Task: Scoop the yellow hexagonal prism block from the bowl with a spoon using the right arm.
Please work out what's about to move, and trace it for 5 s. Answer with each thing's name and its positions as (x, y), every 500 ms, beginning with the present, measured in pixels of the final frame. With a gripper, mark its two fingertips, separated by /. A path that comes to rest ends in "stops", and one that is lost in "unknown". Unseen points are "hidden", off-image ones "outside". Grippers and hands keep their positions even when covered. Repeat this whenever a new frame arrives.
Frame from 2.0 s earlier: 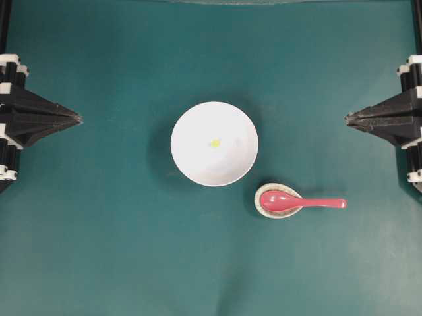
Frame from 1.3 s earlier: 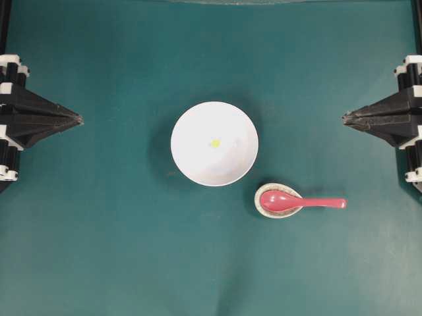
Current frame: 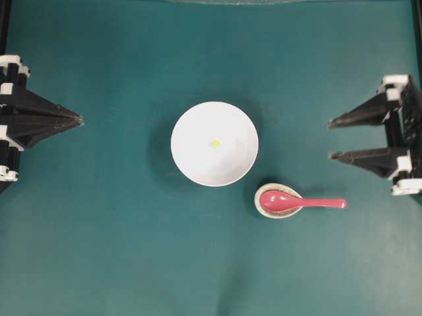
red spoon: (299, 201) (299, 201) (299, 201) (299, 201) (299, 201) (299, 201) (299, 201) (298, 190) (296, 176) (289, 160) (272, 141)
robot's left gripper: (76, 116)/(75, 126) (76, 117)/(75, 126) (76, 116)/(75, 126) (76, 116)/(75, 126) (76, 117)/(75, 126) (76, 116)/(75, 126) (76, 116)/(75, 126) (76, 116)/(75, 126) (78, 118)/(77, 127) (78, 116)/(78, 125) (70, 104)/(70, 113)
robot's right gripper: (340, 164)/(333, 115) (326, 194)/(318, 151) (318, 216)/(313, 174) (313, 223)/(310, 184) (315, 223)/(313, 184) (316, 222)/(314, 184) (315, 220)/(313, 186) (315, 214)/(313, 191) (317, 206)/(315, 181) (314, 167)/(312, 141) (305, 148)/(303, 121)

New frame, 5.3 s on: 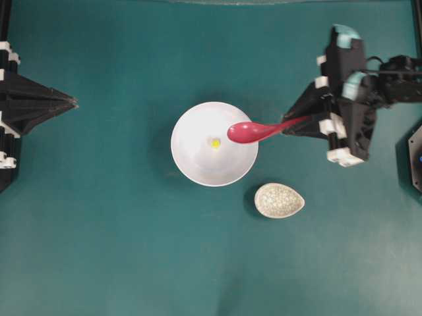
red spoon: (262, 130) (249, 134) (245, 140) (241, 146) (237, 145) (227, 143) (214, 142) (205, 141) (212, 143) (214, 138) (217, 130)
yellow hexagonal block: (215, 144) (215, 144) (215, 144) (215, 144) (213, 143) (204, 142) (193, 141) (186, 141) (194, 142) (195, 137) (196, 130)
robot's left gripper: (69, 99)/(69, 108) (72, 103)/(72, 113) (73, 110)/(73, 119) stops
robot's right gripper: (287, 137)/(286, 111) (264, 141)/(264, 118) (263, 145)/(263, 122) (255, 151)/(255, 129) (251, 148)/(251, 126) (241, 146)/(241, 124) (227, 143)/(228, 121) (220, 150)/(221, 128) (230, 151)/(231, 129) (232, 149)/(233, 126) (224, 143)/(226, 120)

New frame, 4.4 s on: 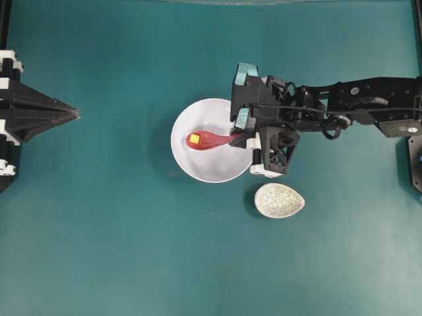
red spoon: (214, 140) (217, 132) (220, 125) (223, 117) (232, 117) (237, 117) stops
yellow hexagonal block: (194, 138) (196, 131) (198, 124) (199, 117) (208, 118) (213, 118) stops
robot's right gripper: (233, 150)/(234, 127) (226, 145)/(227, 122) (226, 137)/(228, 112) (239, 131)/(239, 104) (254, 131)/(254, 103) stops

